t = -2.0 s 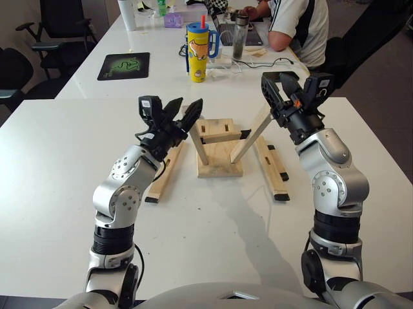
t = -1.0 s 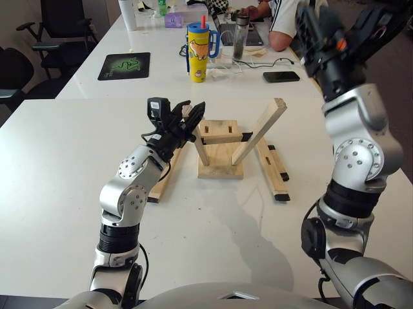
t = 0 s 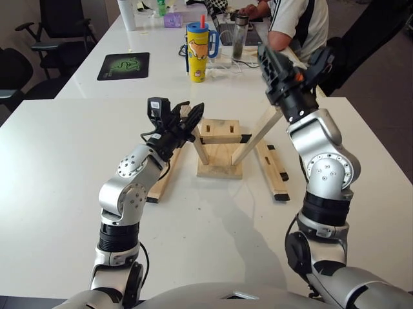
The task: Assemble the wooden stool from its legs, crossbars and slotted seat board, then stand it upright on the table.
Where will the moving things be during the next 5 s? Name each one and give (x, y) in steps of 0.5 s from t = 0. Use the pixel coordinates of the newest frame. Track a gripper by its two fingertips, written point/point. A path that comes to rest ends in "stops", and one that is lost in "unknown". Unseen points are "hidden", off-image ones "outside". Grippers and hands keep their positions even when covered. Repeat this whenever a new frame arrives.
left gripper: (190, 101)/(203, 103) (186, 102)/(200, 104) (185, 104)/(199, 106) (186, 107)/(200, 109) (185, 106)/(200, 108) (186, 94)/(201, 95) (163, 106)/(174, 106) (124, 136)/(129, 136) (167, 135)/(173, 136) (175, 146)/(180, 146) (147, 111)/(152, 110)
right gripper: (261, 44)/(272, 50) (281, 38)/(295, 40) (259, 55)/(269, 58) (300, 85)/(307, 87) (289, 105)/(295, 106) (284, 88)/(290, 89) (292, 100)/(298, 101) (286, 138)/(290, 138) (260, 138)/(265, 137) (265, 120)/(270, 119) (300, 37)/(306, 37)

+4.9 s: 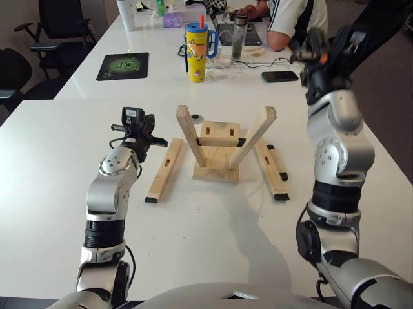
partly assembled wooden stool: (220, 145) (222, 145) (221, 144) (220, 142) (219, 141) (208, 158) (197, 180) (196, 173) (194, 164) (191, 145) (190, 143)
slotted wooden leg: (165, 170) (165, 170) (165, 170) (165, 170) (165, 170) (165, 170) (165, 170) (164, 170) (161, 169) (154, 165) (154, 165)
left gripper: (148, 115)/(153, 114) (145, 95)/(150, 94) (148, 58)/(153, 58) (151, 22)/(157, 22) (140, 26)/(146, 25) (119, 72)/(124, 71) (121, 94)/(126, 93) (136, 128)/(141, 129) (150, 159)/(154, 161) (143, 150)/(146, 152) (142, 149)/(146, 150)
right gripper: (312, 30)/(318, 29) (252, 67)/(259, 67) (258, 45)/(264, 46) (263, 23)/(270, 25) (292, 28)/(299, 28) (213, 127)/(216, 125) (177, 157)/(179, 155) (200, 182)/(202, 180) (218, 202)/(220, 200) (210, 180)/(212, 178) (201, 176)/(203, 174)

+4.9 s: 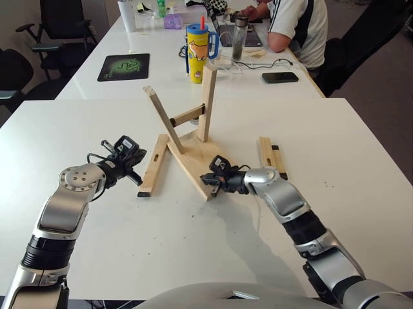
partly assembled wooden stool: (190, 142) (191, 147) (190, 149) (191, 134) stops
black-tipped wooden crossbar: (280, 163) (280, 163) (280, 163) (280, 163) (280, 163) (280, 163) (280, 163) (279, 162) (272, 125) (237, 116) (210, 129)
left gripper: (143, 149)/(146, 151) (142, 148)/(146, 149) (141, 147)/(145, 149) (142, 146)/(146, 148) (140, 140)/(144, 141) (133, 146)/(138, 146) (130, 147)/(135, 147) (129, 146)/(134, 146) (139, 138)/(143, 138) (168, 127)/(171, 127) (184, 121)/(189, 121)
right gripper: (200, 178)/(203, 176) (204, 167)/(207, 165) (216, 207)/(218, 205) (197, 178)/(200, 176) (261, 117)/(265, 116) (287, 152)/(292, 150) (282, 172)/(291, 168) (278, 176)/(289, 172) (272, 143)/(284, 139) (243, 137)/(254, 130) (220, 150)/(230, 140)

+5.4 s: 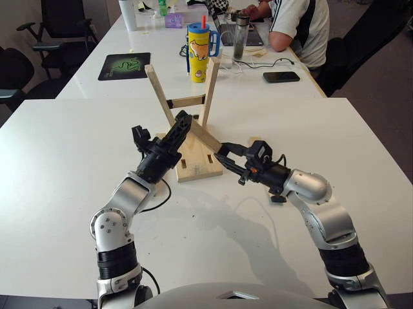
slotted wooden leg: (154, 164) (154, 164) (154, 164) (154, 164) (154, 164) (154, 164) (153, 164) (151, 165) (149, 166) (146, 166) (145, 167)
black-tipped wooden crossbar: (202, 135) (199, 137) (196, 138) (158, 144) (147, 145) (144, 146) (146, 144) (145, 146) (143, 146) stops
left gripper: (184, 112)/(192, 116) (181, 114)/(190, 115) (176, 115)/(185, 116) (141, 123)/(149, 125) (130, 126)/(138, 127) (128, 125)/(135, 127) (134, 123)/(140, 126) (137, 127)/(142, 130) (131, 109)/(139, 111) (111, 58)/(127, 58) (119, 90)/(135, 90)
right gripper: (214, 154)/(223, 144) (212, 157)/(221, 146) (209, 162)/(218, 147) (234, 136)/(242, 130) (241, 131)/(249, 127) (244, 132)/(251, 129) (245, 133)/(252, 130) (247, 134)/(254, 131) (249, 135)/(256, 132) stops

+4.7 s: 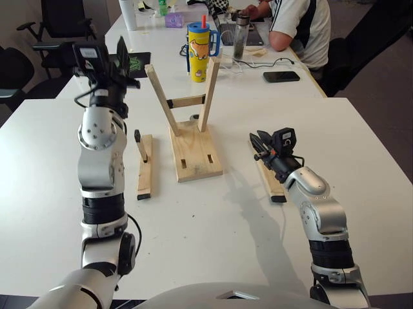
slotted wooden leg: (145, 167) (145, 167) (145, 166) (145, 166) (145, 165) (147, 164) (133, 123) (128, 71) (171, 85) (214, 99) (236, 105)
black-tipped wooden crossbar: (141, 145) (141, 145) (141, 145) (141, 145) (134, 146) (140, 145) (119, 110) (104, 63) (147, 76) (190, 89) (208, 98)
left gripper: (103, 37)/(122, 36) (115, 97)/(130, 96) (67, 42)/(86, 40) (103, 156)/(128, 155) (132, 177)/(156, 176) (136, 175)/(154, 175) (121, 141)/(138, 143) (111, 97)/(133, 101) (148, 105)/(167, 115) (184, 114)/(200, 129) (172, 120)/(188, 137)
right gripper: (250, 133)/(257, 131) (251, 133)/(258, 130) (252, 135)/(259, 132) (252, 138)/(259, 135) (252, 138)/(259, 135) (251, 136)/(259, 134) (245, 121)/(252, 119) (236, 95)/(244, 94) (237, 80)/(250, 80) (237, 65)/(256, 65) (248, 73)/(268, 71)

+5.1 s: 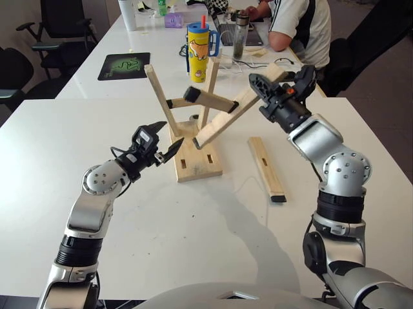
partly assembled wooden stool: (191, 131) (191, 131) (191, 131) (192, 131) (193, 131) (194, 131) (195, 131) (200, 130) (208, 128) stops
slotted wooden leg: (239, 106) (246, 126) (245, 127) (250, 130) (252, 130) (248, 128) (245, 126) (246, 125) (252, 125) stops
black-tipped wooden crossbar: (211, 100) (217, 124) (218, 121) (225, 123) (227, 125) (222, 128) (217, 130) (217, 133) (223, 136) stops
left gripper: (166, 122)/(184, 138) (163, 127)/(180, 142) (163, 129)/(180, 144) stops
right gripper: (250, 75)/(271, 73) (251, 100)/(268, 103) (253, 103)/(270, 106) (260, 107)/(276, 111) (262, 108)/(277, 112) (254, 105)/(271, 108) (246, 102)/(265, 104) (244, 102)/(263, 103) (248, 110)/(266, 109) (251, 130)/(265, 128) (253, 150)/(264, 148)

